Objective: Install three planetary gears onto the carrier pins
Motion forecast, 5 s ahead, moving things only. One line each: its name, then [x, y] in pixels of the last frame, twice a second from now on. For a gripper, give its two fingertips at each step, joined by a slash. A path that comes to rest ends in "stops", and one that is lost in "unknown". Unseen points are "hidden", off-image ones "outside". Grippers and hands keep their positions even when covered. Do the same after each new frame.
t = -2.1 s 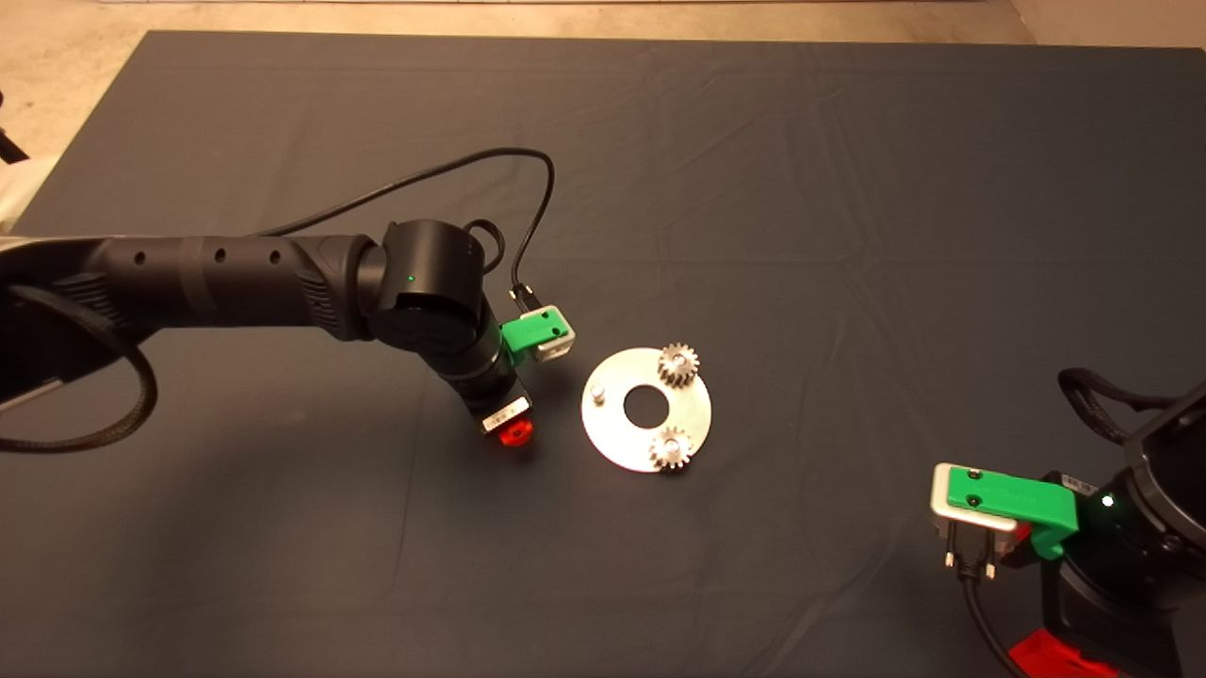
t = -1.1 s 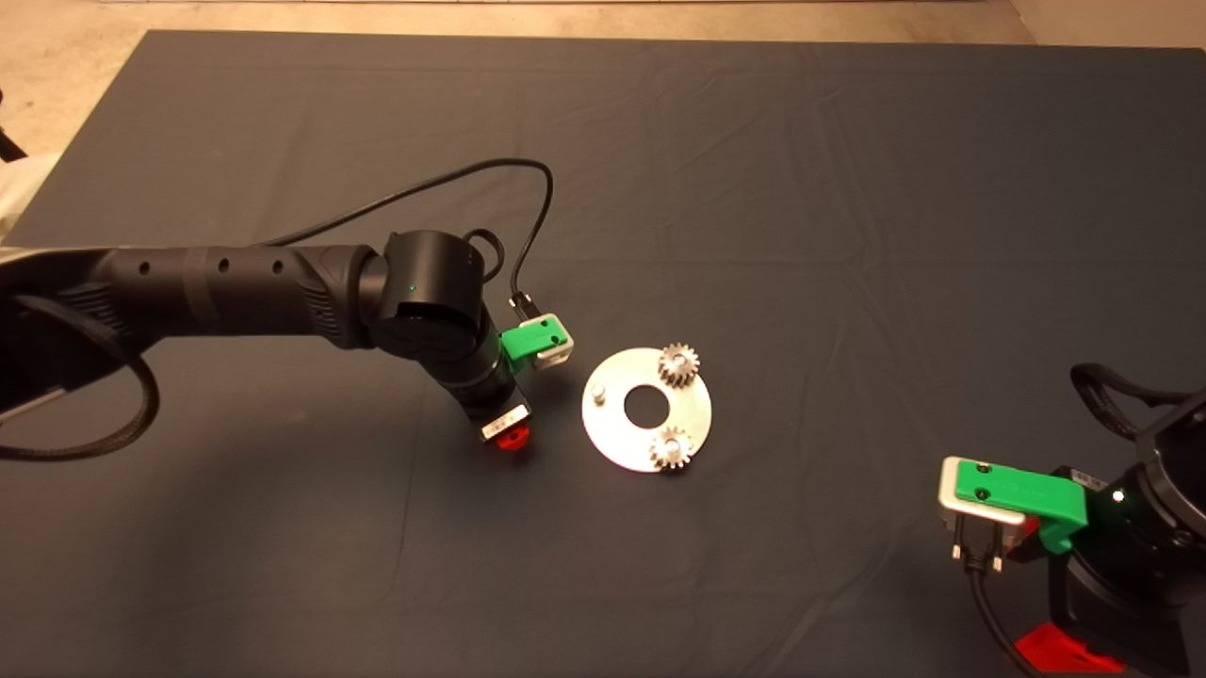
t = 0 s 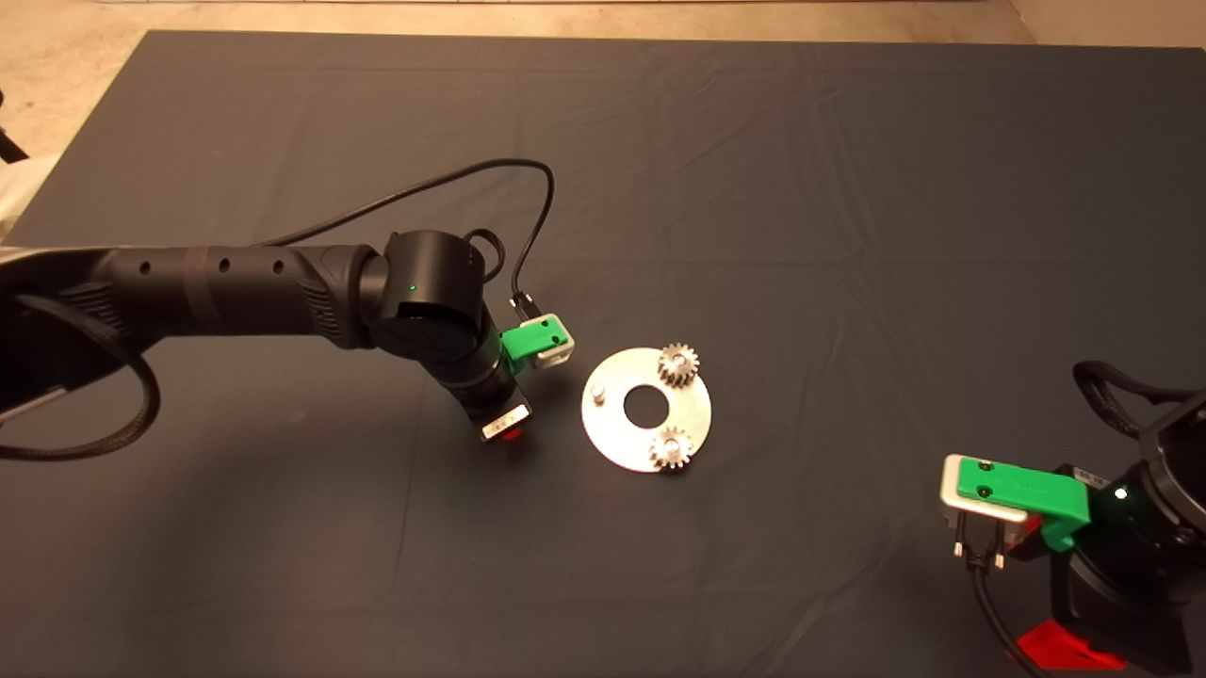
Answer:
robot's left gripper: [486, 384]/[514, 428] [487, 386]/[511, 422] [489, 389]/[508, 417] [490, 390]/[506, 414] [491, 391]/[505, 413] [493, 393]/[504, 411] [499, 363]/[510, 380] [524, 353]/[535, 370] [562, 361]/[573, 379] [566, 358]/[577, 376] [578, 358]/[589, 377]
robot's right gripper: [1019, 652]/[1020, 565] [1019, 645]/[1020, 559] [1019, 643]/[1020, 556] [1019, 638]/[1020, 552] [1019, 631]/[1021, 545] [1018, 604]/[1023, 519] [1024, 591]/[1032, 507] [1036, 591]/[1045, 508] [1056, 592]/[1068, 511] [1029, 614]/[1041, 536] [1010, 616]/[1024, 541]

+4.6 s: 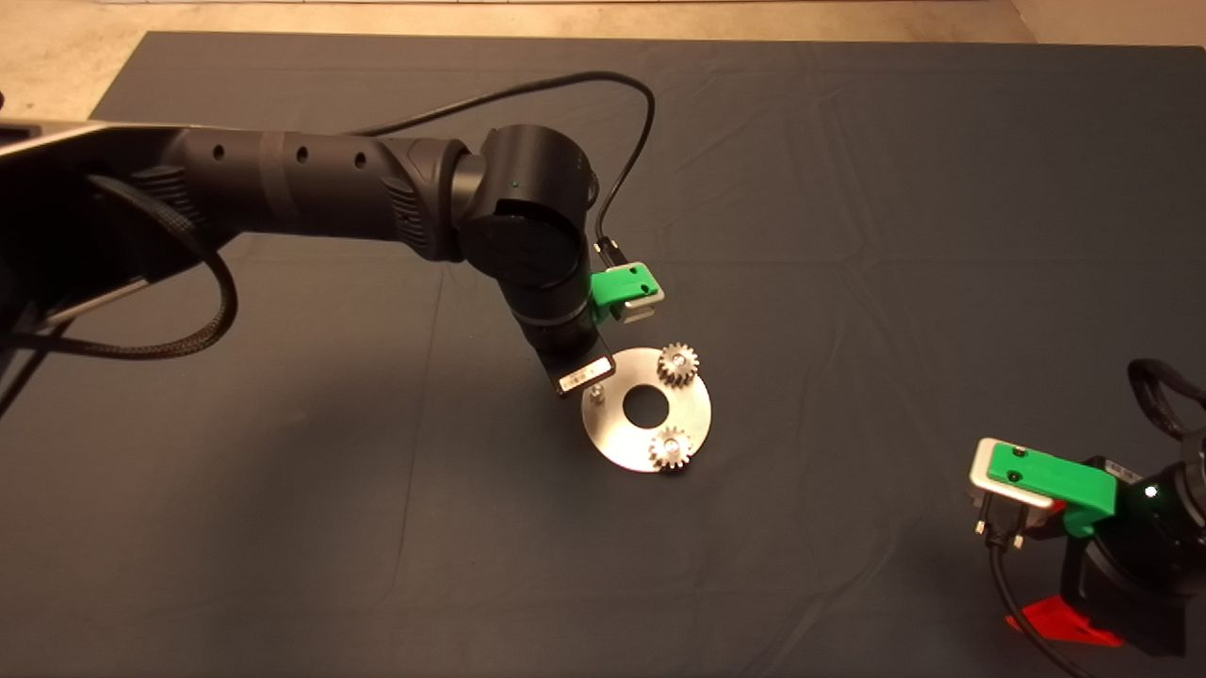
robot's left gripper: [566, 356]/[576, 374] [587, 361]/[597, 380] [619, 372]/[629, 391] [623, 372]/[634, 391] [613, 374]/[624, 392] [603, 373]/[613, 391] [599, 379]/[610, 397] [598, 385]/[608, 402] [598, 375]/[608, 393] stops
robot's right gripper: [1021, 616]/[1034, 540] [1009, 614]/[1024, 539] [1008, 611]/[1023, 537] [1008, 585]/[1025, 512] [1018, 578]/[1038, 506] [1025, 575]/[1046, 503] [1032, 573]/[1054, 501] [1036, 563]/[1059, 492] [1044, 554]/[1069, 483] [1050, 547]/[1076, 476] [1054, 545]/[1080, 474]

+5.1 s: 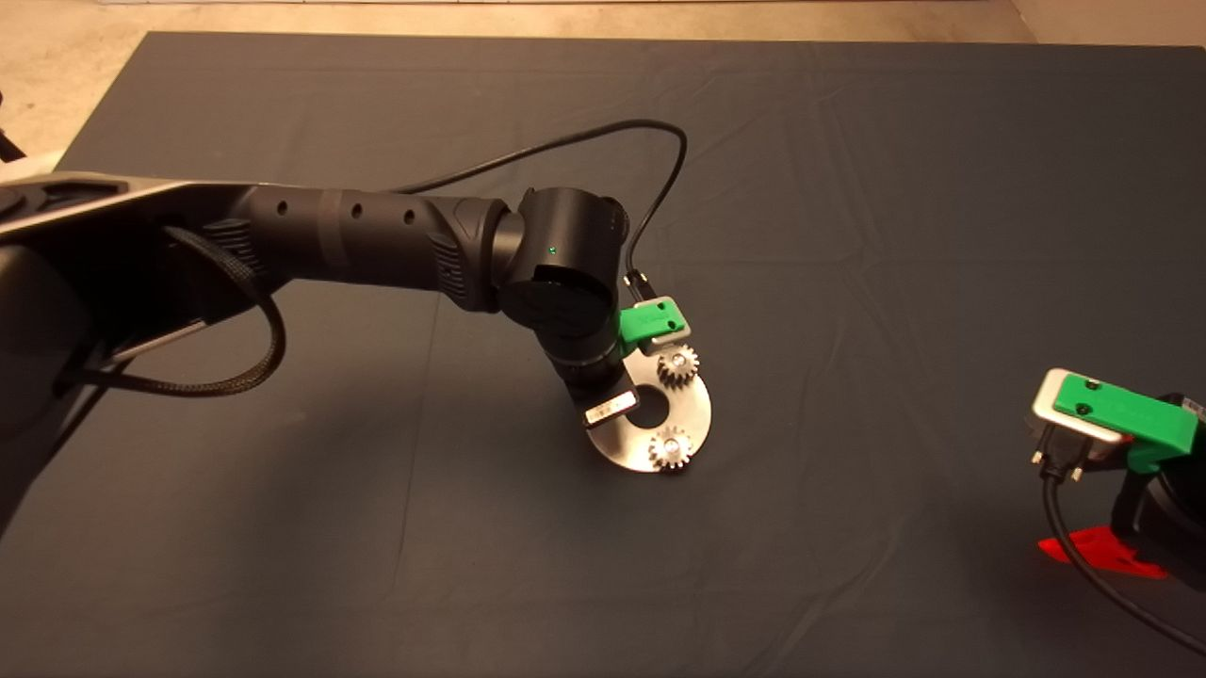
robot's right gripper: [1054, 545]/[1080, 474] [1056, 536]/[1083, 464] [1064, 532]/[1092, 461] [1070, 536]/[1097, 465] [1070, 536]/[1098, 464] [1071, 536]/[1099, 465] [1075, 526]/[1104, 455] [1078, 520]/[1108, 449] stops

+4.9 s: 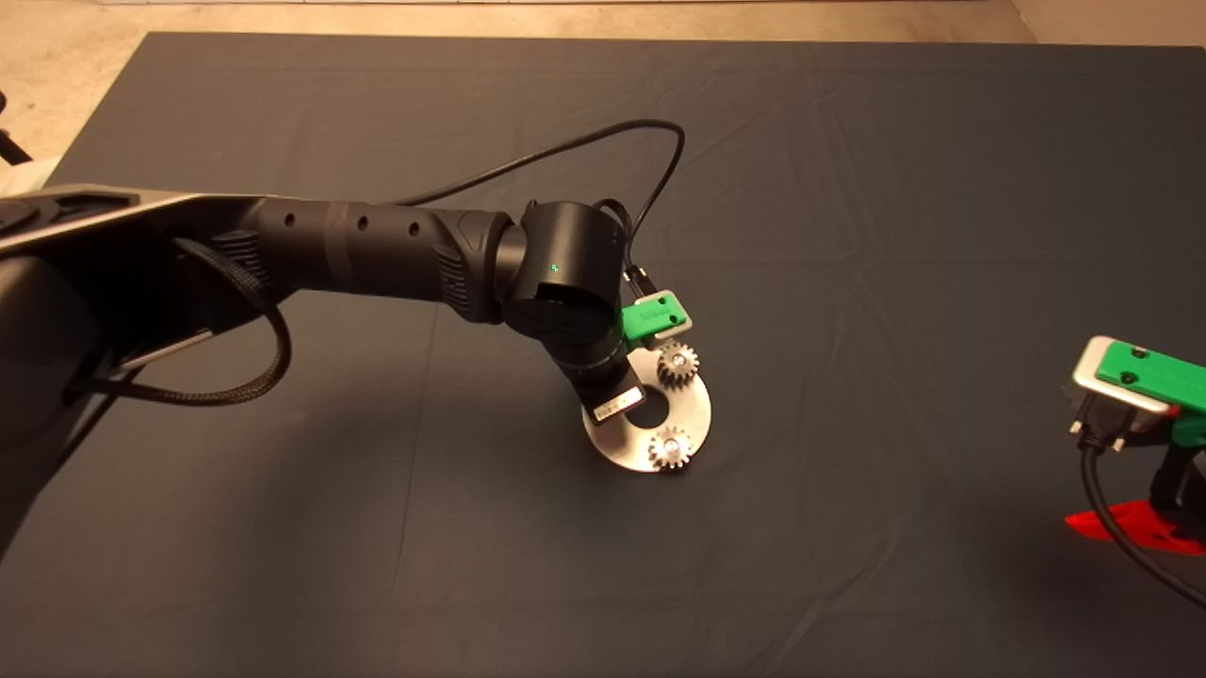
robot's left gripper: [598, 373]/[608, 389] [597, 376]/[607, 393] [590, 393]/[600, 410] [583, 397]/[593, 415] [582, 392]/[592, 409] [581, 382]/[591, 399] [587, 375]/[597, 392] [589, 376]/[600, 393] [590, 377]/[600, 394] [591, 380]/[601, 397] [590, 387]/[601, 404]

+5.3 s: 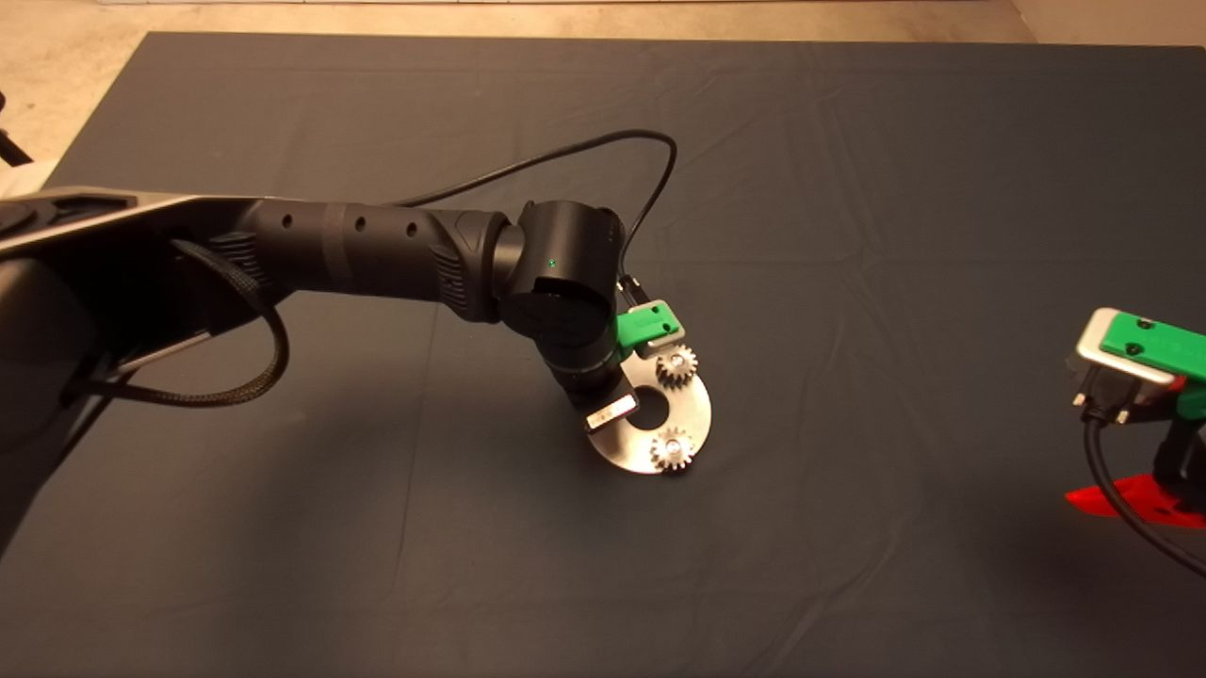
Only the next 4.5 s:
robot's left gripper: [590, 388]/[600, 405] [590, 388]/[600, 405] [589, 387]/[602, 408] [588, 387]/[605, 415] [585, 394]/[606, 429] [542, 404]/[563, 440] [452, 465]/[473, 506] [409, 551]/[429, 604] [385, 570]/[405, 624] [376, 593]/[397, 650]
robot's right gripper: [1081, 497]/[1113, 426] [1082, 497]/[1112, 425] [1081, 494]/[1111, 423] [1081, 494]/[1111, 423] [1080, 494]/[1111, 423] [1055, 526]/[1077, 448] [902, 644]/[915, 550] outside/[878, 626] [893, 674]/[933, 600] [940, 665]/[981, 598]

